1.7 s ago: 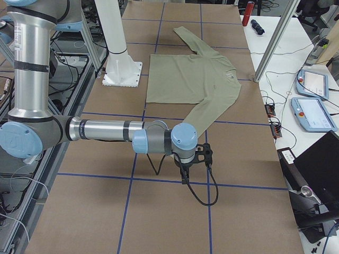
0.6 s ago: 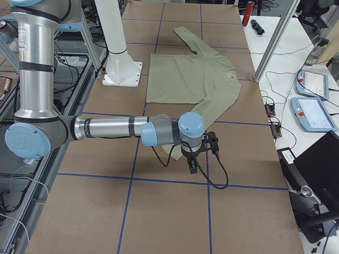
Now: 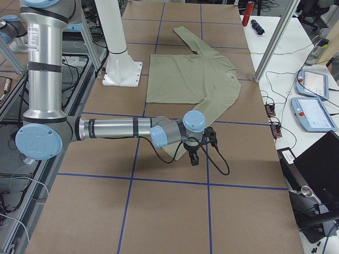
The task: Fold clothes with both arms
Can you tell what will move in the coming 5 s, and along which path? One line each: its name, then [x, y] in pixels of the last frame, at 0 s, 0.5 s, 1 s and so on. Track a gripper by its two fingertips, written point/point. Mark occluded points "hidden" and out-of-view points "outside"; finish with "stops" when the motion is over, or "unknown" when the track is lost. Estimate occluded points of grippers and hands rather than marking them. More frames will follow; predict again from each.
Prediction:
robot's right gripper: [188, 146]/[193, 162] [183, 141]/[186, 155] [177, 140]/[180, 154] [173, 143]/[176, 157] [171, 147]/[174, 161] [170, 148]/[173, 161] [170, 149]/[173, 160] [171, 152]/[172, 155] [173, 144]/[173, 144] [187, 120]/[187, 121] [207, 89]/[207, 89]

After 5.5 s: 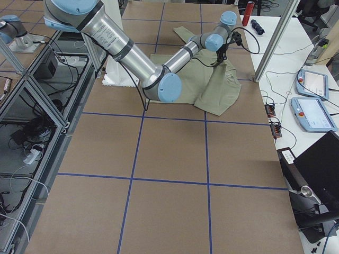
robot's left gripper: outside/[200, 0] outside/[200, 1] outside/[199, 1] outside/[199, 1] outside/[199, 2] outside/[200, 2] [202, 6]/[201, 10] [193, 15]/[194, 18] [184, 21]/[186, 24] [180, 24]/[182, 28] [179, 24]/[181, 29]
robot's right gripper: [218, 61]/[218, 62] [210, 47]/[210, 47] [198, 48]/[199, 49] [197, 48]/[197, 48] [199, 49]/[200, 50] [197, 40]/[201, 46] [196, 39]/[199, 47] [198, 48]/[199, 56] [203, 69]/[204, 78] [202, 81]/[203, 91] [201, 81]/[203, 92]

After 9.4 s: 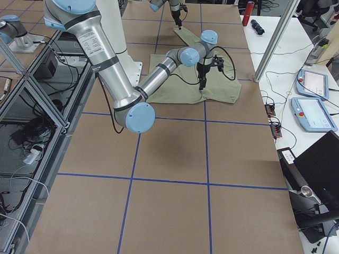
robot's left gripper: [177, 26]/[180, 30] [176, 25]/[180, 30] [176, 25]/[179, 30] [177, 27]/[179, 30] [178, 29]/[178, 29] [178, 28]/[178, 28] [181, 28]/[181, 28] [191, 36]/[191, 36] [200, 43]/[200, 43] [193, 64]/[193, 64] [191, 77]/[191, 77]
robot's right gripper: [199, 79]/[201, 89] [199, 79]/[201, 90] [199, 79]/[200, 90] [198, 79]/[200, 89] [198, 79]/[199, 90] [197, 79]/[199, 90] [196, 81]/[197, 92] [188, 91]/[189, 102] [183, 99]/[183, 110] stops

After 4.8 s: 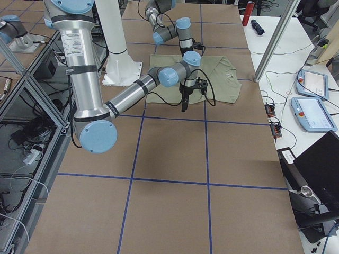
robot's left gripper: [191, 75]/[191, 75] [189, 79]/[189, 80] [184, 82]/[188, 84] [185, 73]/[188, 76] [180, 53]/[181, 56] [176, 42]/[177, 46] stops
robot's right gripper: [183, 99]/[183, 111] [184, 99]/[184, 111] [184, 99]/[184, 111] [184, 96]/[185, 108] [173, 88]/[172, 99] [157, 89]/[155, 99] [153, 94]/[151, 104] [152, 95]/[151, 104] [152, 98]/[151, 105] [151, 100]/[150, 102] [151, 98]/[151, 98]

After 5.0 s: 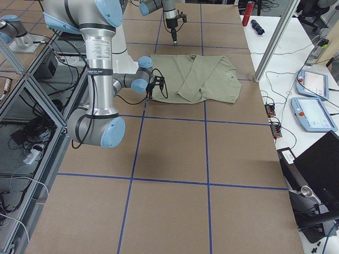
olive green long-sleeved shirt: [193, 79] [193, 79] [194, 78] [194, 78] [194, 78] [194, 78] [194, 78] [194, 78] [193, 77] [189, 77] [185, 77]
robot's left gripper: [175, 42]/[176, 47] [167, 47]/[168, 52] [156, 51]/[158, 55] [153, 53]/[154, 58] [153, 54]/[154, 59] [153, 54]/[154, 58] [153, 55]/[154, 58] [154, 55]/[154, 55] [152, 48]/[152, 48] [149, 45]/[149, 45] [140, 39]/[140, 39]
robot's right gripper: [151, 98]/[151, 98] [152, 93]/[152, 93] [154, 92]/[154, 93] [154, 92]/[154, 93] [154, 92]/[154, 93] [154, 93]/[154, 93] [154, 93]/[154, 93] [154, 92]/[154, 92] [152, 88]/[152, 89] [144, 83]/[144, 84] [138, 79]/[138, 79]

